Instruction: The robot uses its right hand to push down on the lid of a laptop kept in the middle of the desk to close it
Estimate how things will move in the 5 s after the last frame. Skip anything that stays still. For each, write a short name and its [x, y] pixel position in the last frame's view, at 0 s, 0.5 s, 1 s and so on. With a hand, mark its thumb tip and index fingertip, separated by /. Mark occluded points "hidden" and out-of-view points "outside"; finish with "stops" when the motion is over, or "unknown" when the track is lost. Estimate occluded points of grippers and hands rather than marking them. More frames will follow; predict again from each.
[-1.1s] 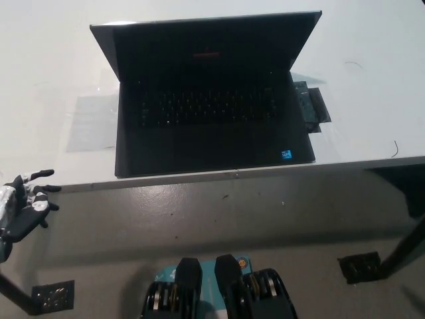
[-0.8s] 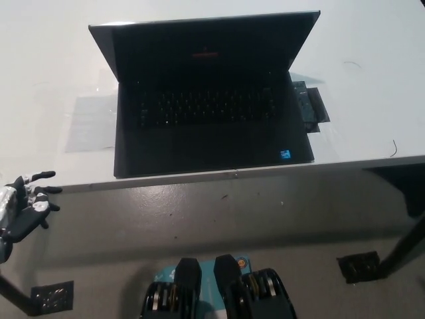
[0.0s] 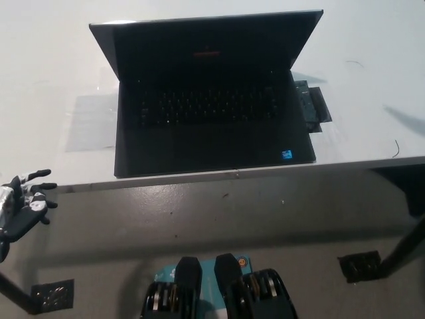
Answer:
grey Dell laptop: [208, 93] [208, 93] [208, 93] [208, 93] [208, 99] [210, 115] [210, 122] stops
left robot hand: [35, 187]/[50, 171] [36, 187]/[52, 171] [39, 181]/[54, 165] [39, 176]/[56, 159] [39, 175]/[56, 159] [38, 171]/[55, 155] [35, 160]/[53, 143] [33, 144]/[52, 127] [36, 141]/[54, 124] [34, 148]/[55, 135] [33, 152]/[52, 139]
right robot hand: outside outside outside [215, 32]/[247, 0] [215, 44]/[249, 0] [233, 79]/[272, 14] [261, 143]/[296, 85] [270, 184]/[303, 136] [273, 185]/[308, 138] [344, 176]/[372, 134] [406, 177]/[424, 141]

